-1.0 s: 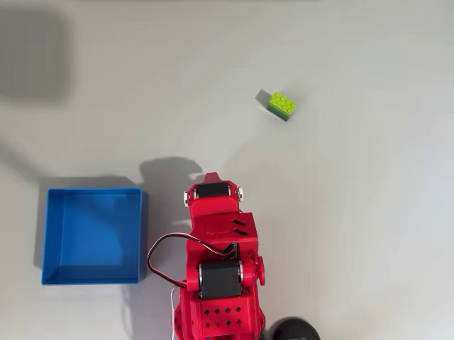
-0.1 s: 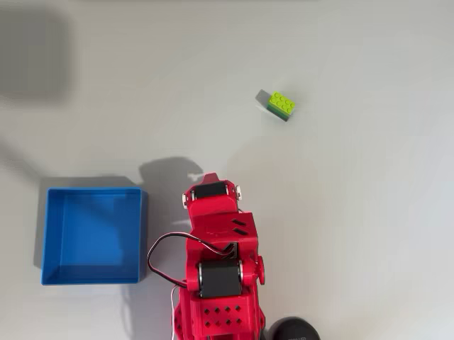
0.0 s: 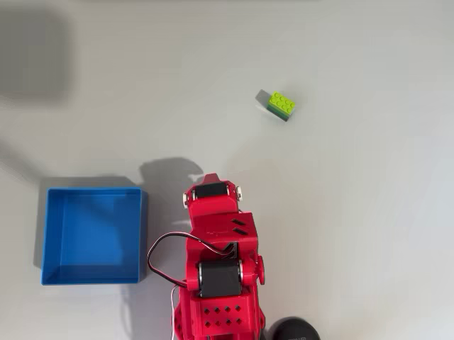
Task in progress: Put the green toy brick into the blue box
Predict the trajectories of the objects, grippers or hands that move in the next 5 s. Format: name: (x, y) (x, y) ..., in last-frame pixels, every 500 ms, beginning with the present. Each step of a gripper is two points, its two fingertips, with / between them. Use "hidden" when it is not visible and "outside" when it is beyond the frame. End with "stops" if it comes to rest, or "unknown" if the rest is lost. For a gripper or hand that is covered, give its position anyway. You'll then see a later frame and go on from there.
red gripper: (211, 174)/(211, 186) (214, 173)/(215, 186) (230, 159)/(230, 172) (265, 113)/(263, 130) (284, 97)/(277, 125) (287, 91)/(278, 118) (286, 93)/(277, 118) (284, 100)/(278, 115) (282, 100)/(277, 115) (238, 96)/(237, 112) (160, 120)/(165, 135)

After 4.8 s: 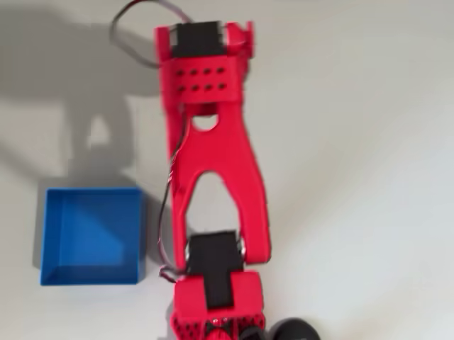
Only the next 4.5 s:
green toy brick: hidden hidden (78, 217) hidden hidden hidden (81, 254) stops
red gripper: (204, 96)/(205, 113) (96, 155)/(106, 169) (74, 212)/(85, 225) (72, 205)/(86, 219) (70, 198)/(87, 214) (105, 163)/(118, 181) (184, 105)/(187, 124) (216, 127)/(217, 141) (213, 169)/(214, 181) (212, 180)/(214, 191)

